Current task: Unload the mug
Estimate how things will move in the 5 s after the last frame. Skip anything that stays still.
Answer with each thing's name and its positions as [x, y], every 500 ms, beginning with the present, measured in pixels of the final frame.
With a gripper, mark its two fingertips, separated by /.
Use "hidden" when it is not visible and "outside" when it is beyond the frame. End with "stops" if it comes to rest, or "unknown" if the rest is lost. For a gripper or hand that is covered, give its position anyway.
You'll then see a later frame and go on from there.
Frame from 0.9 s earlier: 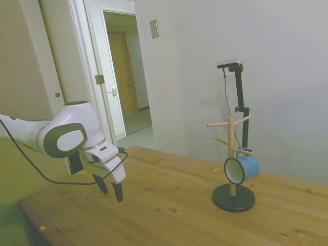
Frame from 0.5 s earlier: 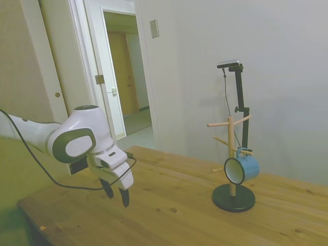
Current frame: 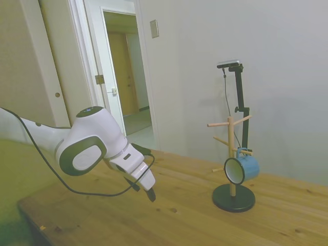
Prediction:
gripper: [152, 199]/[138, 190] [179, 200]/[165, 189] [209, 183]/[193, 171] [234, 181]/[216, 170] [259, 187]/[240, 174] [264, 184]/[245, 173] [262, 178]/[243, 169] [253, 173]/[242, 167] [247, 171]/[244, 170] [243, 171]/[243, 171] [244, 170]/[244, 170]

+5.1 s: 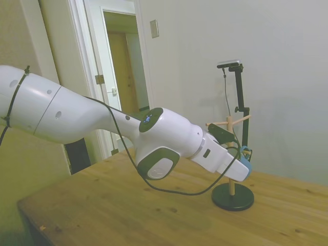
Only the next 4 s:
blue enamel mug: [238, 163] [238, 166] [225, 173] [188, 183] [158, 190] [152, 196] [146, 202] [142, 203] [141, 203]
gripper: [244, 170]/[244, 170] [246, 176]/[246, 176] [237, 183]/[237, 183] [198, 191]/[198, 191] [157, 192]/[157, 192] [147, 196]/[147, 196] [153, 204]/[153, 204] [151, 205]/[151, 205] [151, 205]/[146, 203]

